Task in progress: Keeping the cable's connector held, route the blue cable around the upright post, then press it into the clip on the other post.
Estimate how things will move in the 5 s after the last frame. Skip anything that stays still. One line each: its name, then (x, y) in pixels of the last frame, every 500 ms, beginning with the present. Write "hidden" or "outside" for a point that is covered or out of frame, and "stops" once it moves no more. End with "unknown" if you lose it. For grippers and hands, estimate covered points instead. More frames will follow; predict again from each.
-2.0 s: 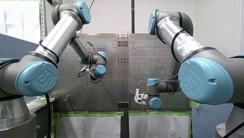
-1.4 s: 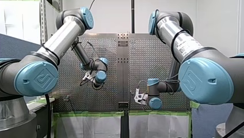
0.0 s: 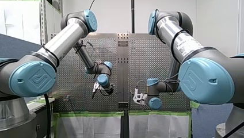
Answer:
robot's left gripper: (112, 91) (117, 92) (120, 93) (124, 95) (127, 94) (126, 92) (125, 93) (126, 94) stops

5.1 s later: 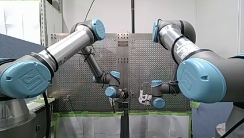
robot's left gripper: (128, 95) (127, 97) (127, 94) (127, 94) (127, 97) (126, 94) (125, 94) (123, 93) (122, 95) (123, 94) (129, 92)
robot's right gripper: (148, 97) (150, 96) (152, 95) (153, 94) (154, 98) (155, 97) stops

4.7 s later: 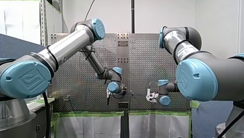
blue cable: (109, 89) (109, 89) (110, 89) (110, 89) (110, 88) (110, 88) (110, 87) (110, 85) (110, 81) (109, 80) (107, 79)
robot's left gripper: (126, 92) (129, 93) (129, 95) (130, 95) (131, 92) (132, 92) (133, 92) (137, 86) (129, 78) (121, 72) (114, 69)

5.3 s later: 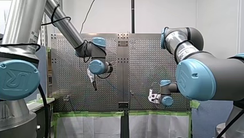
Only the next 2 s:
robot's left gripper: (111, 67) (105, 67) stops

